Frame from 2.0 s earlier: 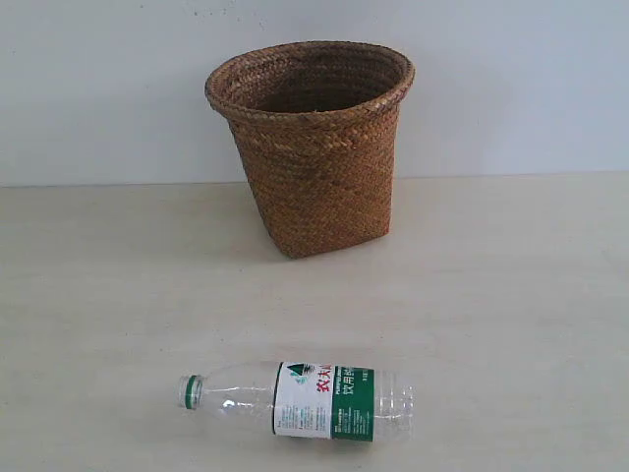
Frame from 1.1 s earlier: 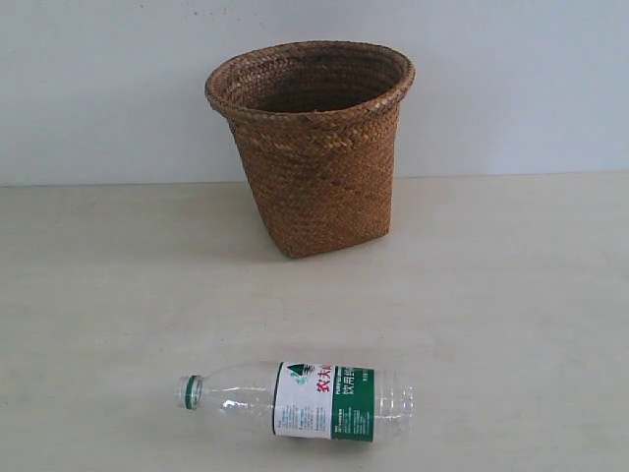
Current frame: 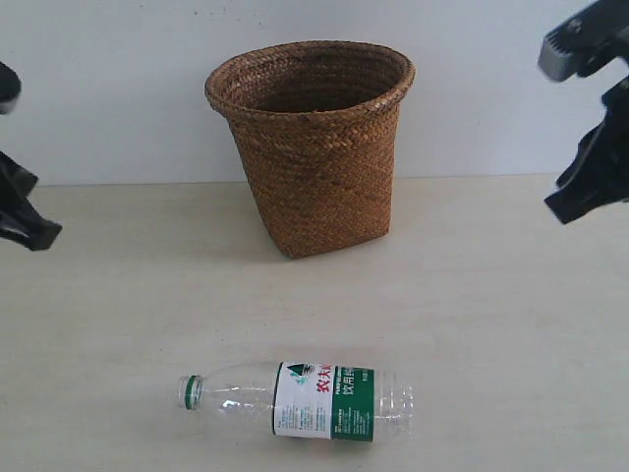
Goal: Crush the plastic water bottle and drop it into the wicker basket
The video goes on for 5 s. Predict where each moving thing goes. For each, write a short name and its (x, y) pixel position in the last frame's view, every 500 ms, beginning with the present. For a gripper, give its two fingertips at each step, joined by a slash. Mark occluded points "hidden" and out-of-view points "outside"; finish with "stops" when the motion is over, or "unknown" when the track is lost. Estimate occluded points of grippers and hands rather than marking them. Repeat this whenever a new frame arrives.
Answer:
clear plastic water bottle: (298, 399) (298, 399) (298, 399) (298, 399) (300, 400) (305, 408) (302, 401) (300, 387) stops
robot's left gripper: (23, 179)/(27, 182) (142, 291)/(143, 295) (197, 353)/(183, 422) (200, 378)/(177, 443) (215, 381)/(196, 443) (211, 389)/(201, 425) (207, 385)/(198, 421) (206, 378)/(199, 413) stops
robot's right gripper: (569, 193)/(569, 193) (460, 278)/(460, 278) (406, 326)/(406, 325) (403, 329)/(403, 329) (402, 324)/(402, 324) (361, 329)/(362, 329) (293, 362)/(293, 362) (278, 350)/(278, 349) (287, 377)/(288, 376) (296, 394)/(296, 394) (299, 400)/(299, 400)

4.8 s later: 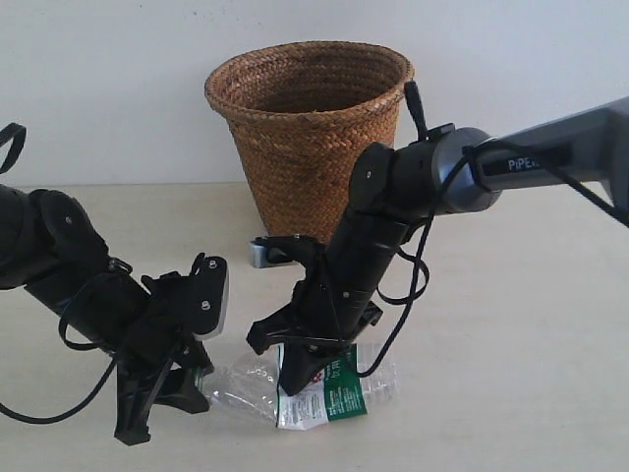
clear plastic water bottle: (298, 387) (301, 382) (303, 380) (303, 382) (302, 383) (301, 387) (302, 388) (304, 388) (303, 385) (312, 358) (327, 262)
robot's left gripper: (207, 374)/(202, 409) (208, 375)/(203, 410) (209, 374)/(204, 408) (209, 374)/(204, 409) (208, 375)/(203, 409) (208, 375)/(202, 409) (208, 383)/(202, 418) (209, 383)/(204, 417) (210, 383)/(205, 417) (208, 370)/(203, 405) (220, 313)/(211, 349)
robot's right gripper: (300, 394)/(300, 394) (300, 390)/(300, 390) (347, 319)/(347, 319) (354, 365)/(355, 365) (350, 375)/(351, 375) (345, 405)/(345, 405) (282, 367)/(282, 367) (292, 391)/(292, 391) (305, 370)/(305, 370) (368, 297)/(369, 297) (512, 282)/(512, 281)

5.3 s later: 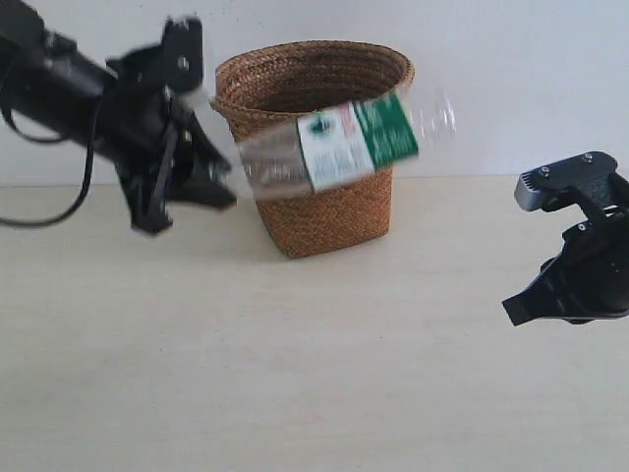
robot's left gripper: (229, 172)/(232, 202) (240, 8)/(280, 63) (187, 111)/(189, 115) (133, 147)/(136, 149) (75, 187)/(79, 189) (15, 249)/(20, 251) outside outside outside outside outside
robot's right gripper: (527, 311)/(528, 311) (530, 303)/(530, 303) (527, 288)/(527, 288) (507, 247)/(507, 247) outside outside outside outside stops

